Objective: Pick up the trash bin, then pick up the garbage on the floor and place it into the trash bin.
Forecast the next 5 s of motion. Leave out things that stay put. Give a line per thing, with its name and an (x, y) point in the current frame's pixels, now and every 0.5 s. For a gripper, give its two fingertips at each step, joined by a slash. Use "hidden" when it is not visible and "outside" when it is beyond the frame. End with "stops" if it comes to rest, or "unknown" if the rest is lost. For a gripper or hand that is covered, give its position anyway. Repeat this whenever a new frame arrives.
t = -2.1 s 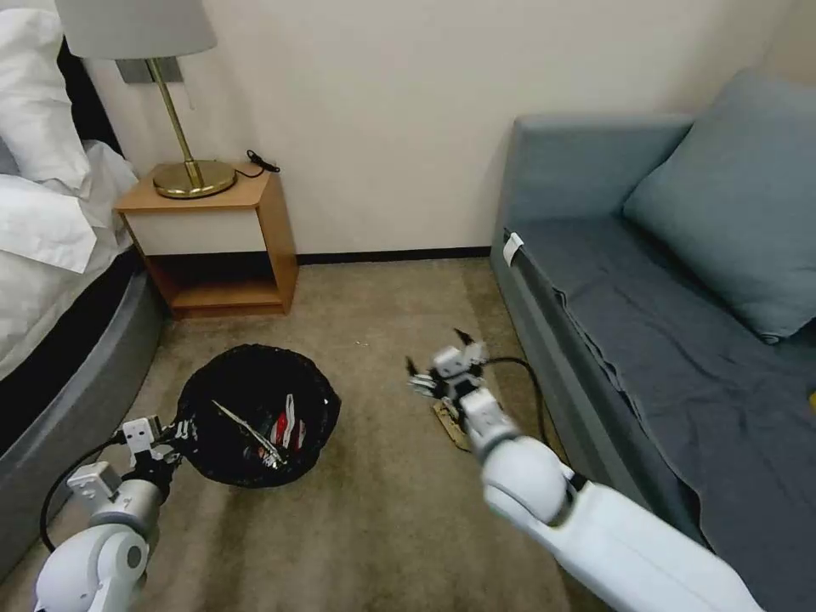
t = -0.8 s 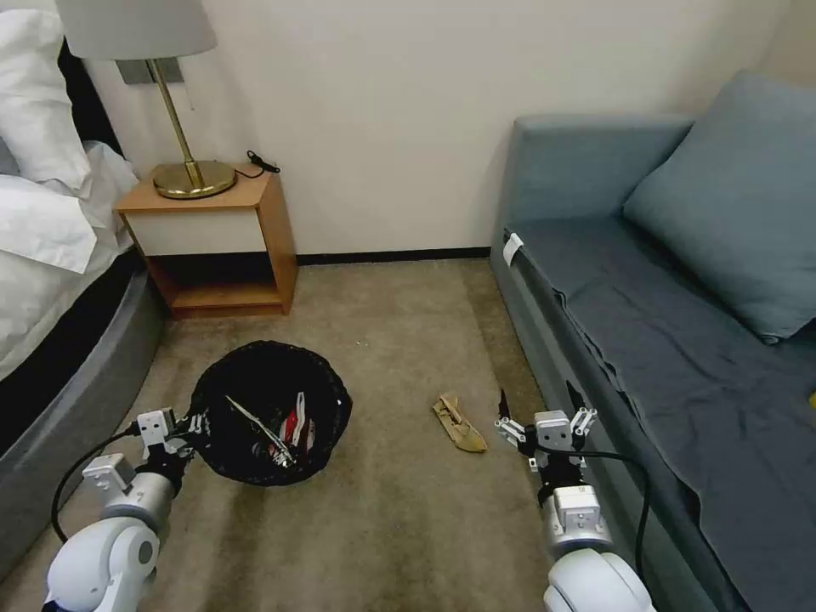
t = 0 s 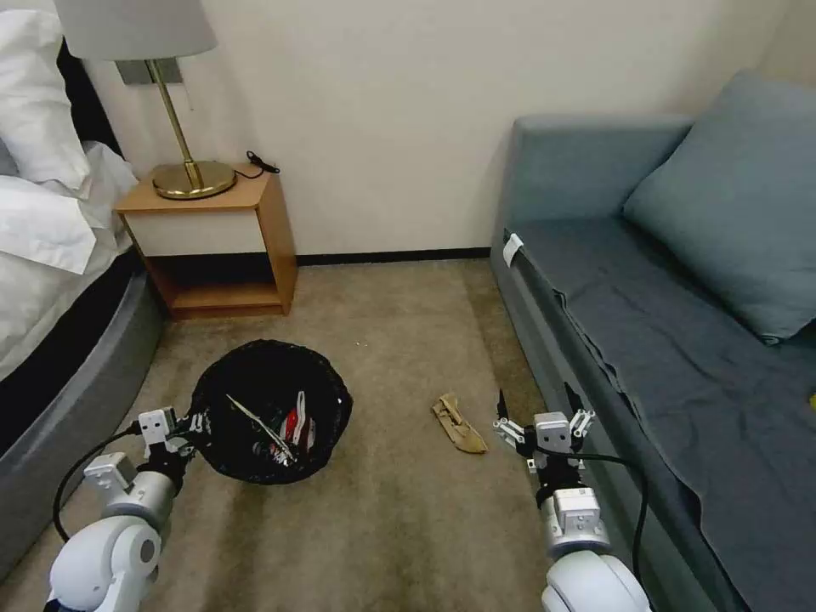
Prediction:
trash bin with black liner: (272, 411) (272, 411) (270, 410) (268, 410) (270, 411) (266, 414) (252, 421) stops
crumpled brown paper: (459, 425) (462, 441) (463, 454) (465, 465) (465, 465) (465, 465) (465, 465) (465, 465) (465, 465) (467, 465) (470, 460)
robot's left gripper: (207, 401)/(210, 401) (207, 402)/(210, 401) (205, 401)/(208, 401) (204, 400)/(206, 399) (203, 397)/(206, 397) (204, 412)/(206, 411) (189, 416)/(191, 415) (186, 417)/(188, 416) stops
robot's right gripper: (568, 388)/(504, 396) (566, 391)/(501, 398) (558, 392)/(495, 400) (542, 390)/(483, 400) (500, 383)/(453, 403) (450, 403)/(410, 424) (446, 429)/(411, 453) (471, 433)/(437, 457) (474, 449)/(442, 474) (471, 453)/(450, 468) (467, 456)/(458, 463)

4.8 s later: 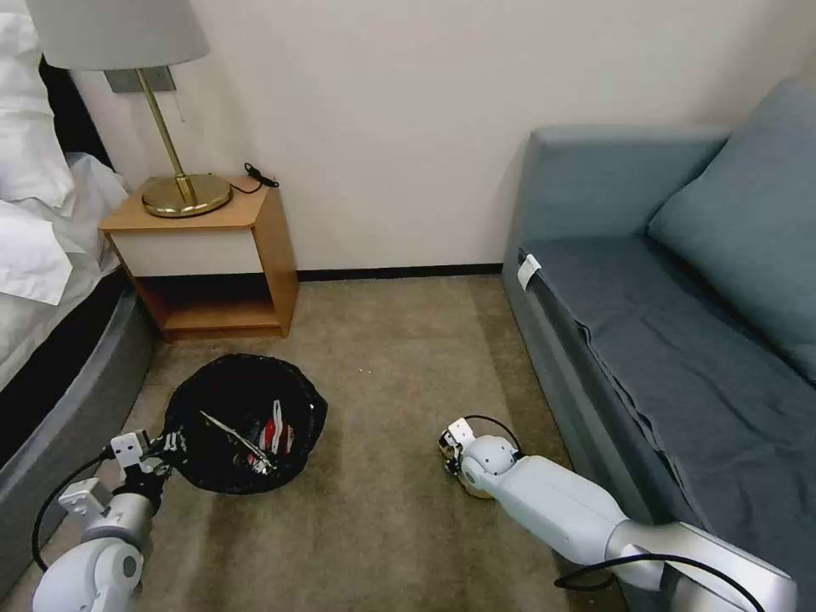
trash bin with black liner: (246, 423) (249, 422) (261, 420) (276, 416) (283, 415) (282, 414) (282, 413) (290, 414) (302, 421) (302, 434) (304, 440)
crumpled brown paper: (469, 465) (472, 451) (442, 394) (346, 339) (281, 363) (273, 402) (281, 411) (300, 414) (317, 433) (315, 440) (314, 443)
robot's left gripper: (181, 420)/(184, 419) (184, 418)/(187, 417) (196, 415)/(198, 414) (215, 409)/(217, 408) (221, 407)/(223, 406) (219, 405)/(221, 404) (219, 404)/(221, 403) (226, 408)/(228, 407) (241, 418)/(242, 417) (245, 433)/(246, 432) (240, 442)/(248, 437)
robot's right gripper: (469, 455)/(455, 465) (469, 451)/(468, 451) (442, 390)/(442, 390) (340, 304)/(340, 304) (264, 361)/(264, 361) (272, 395)/(261, 403) (301, 376)/(262, 402) (394, 306)/(344, 332) (490, 311)/(435, 333) (517, 341)/(458, 361) (536, 362)/(474, 379)

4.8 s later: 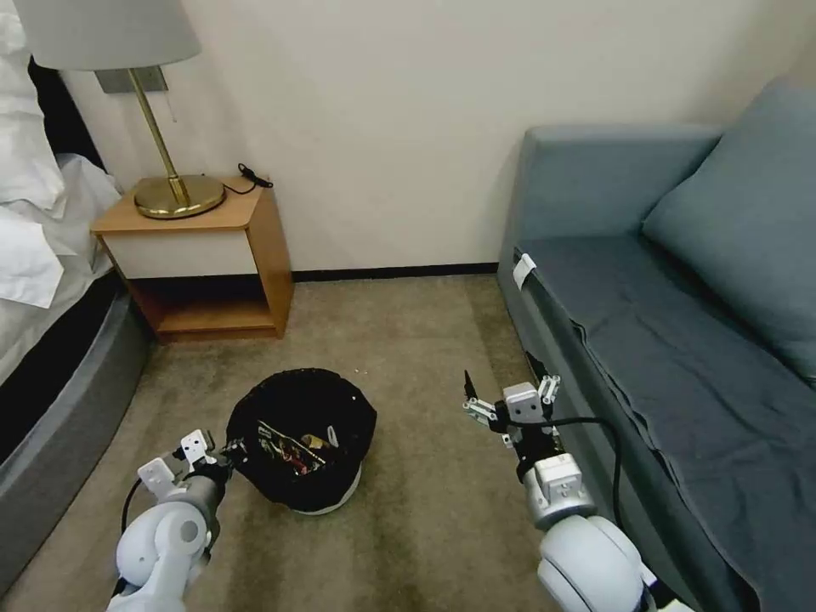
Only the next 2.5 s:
robot's left gripper: (242, 440)/(244, 439) (226, 429)/(250, 419) (213, 398)/(269, 396) (231, 417)/(293, 418) (240, 423)/(303, 416) (243, 434)/(304, 424)
robot's right gripper: (530, 356)/(468, 375) (549, 364)/(485, 379) (572, 371)/(504, 382) (589, 393)/(516, 401) (598, 398)/(524, 403) (603, 393)/(530, 398)

